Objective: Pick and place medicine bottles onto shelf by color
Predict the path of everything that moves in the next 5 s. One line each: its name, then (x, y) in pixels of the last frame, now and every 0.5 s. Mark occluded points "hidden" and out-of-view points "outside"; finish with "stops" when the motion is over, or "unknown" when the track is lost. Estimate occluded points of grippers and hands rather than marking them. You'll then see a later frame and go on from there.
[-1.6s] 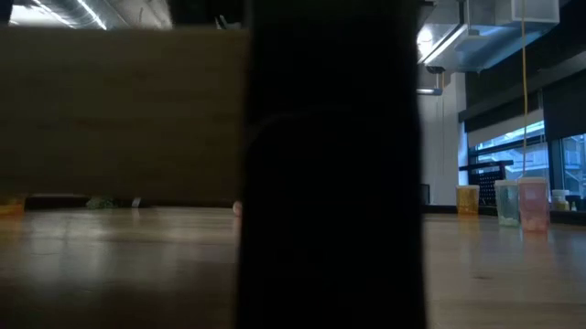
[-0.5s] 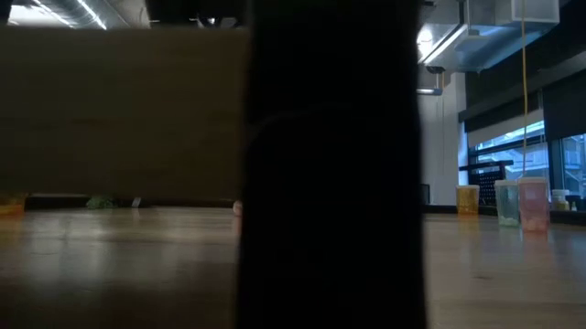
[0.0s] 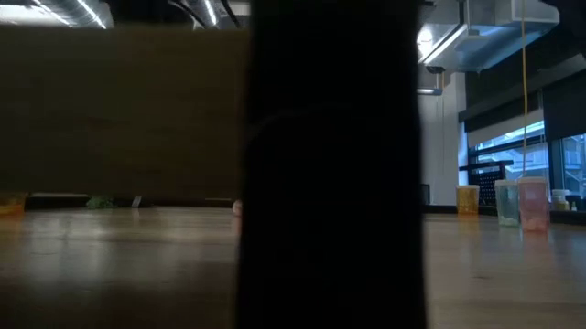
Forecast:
pink medicine bottle: (246, 196) (246, 196) (246, 196) (246, 196) (246, 196) (246, 196) (246, 196) (241, 200) (239, 202) stops

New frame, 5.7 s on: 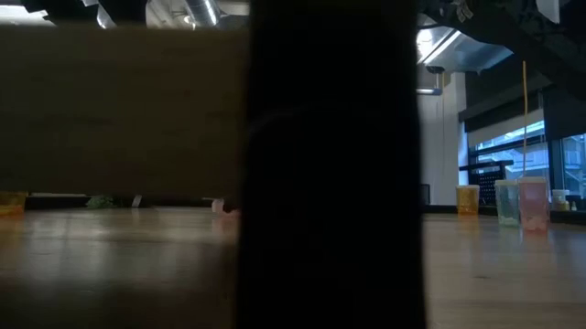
pink medicine bottle: (231, 203) (223, 202) hidden hidden hidden hidden hidden (114, 27) (111, 18) (111, 12) (112, 11)

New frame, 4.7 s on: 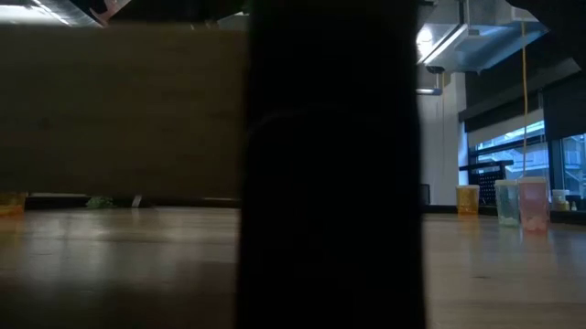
pink medicine bottle: (112, 12) (113, 11) (115, 10) (115, 9) (115, 9) (114, 8) (114, 8) (114, 8) (116, 8) (121, 10) (124, 16)

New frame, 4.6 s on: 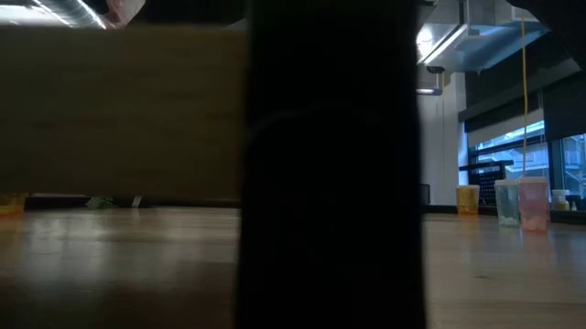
pink medicine bottle: (122, 11) (125, 17) (106, 14) (73, 8) (32, 9) (6, 10) hidden hidden hidden hidden hidden

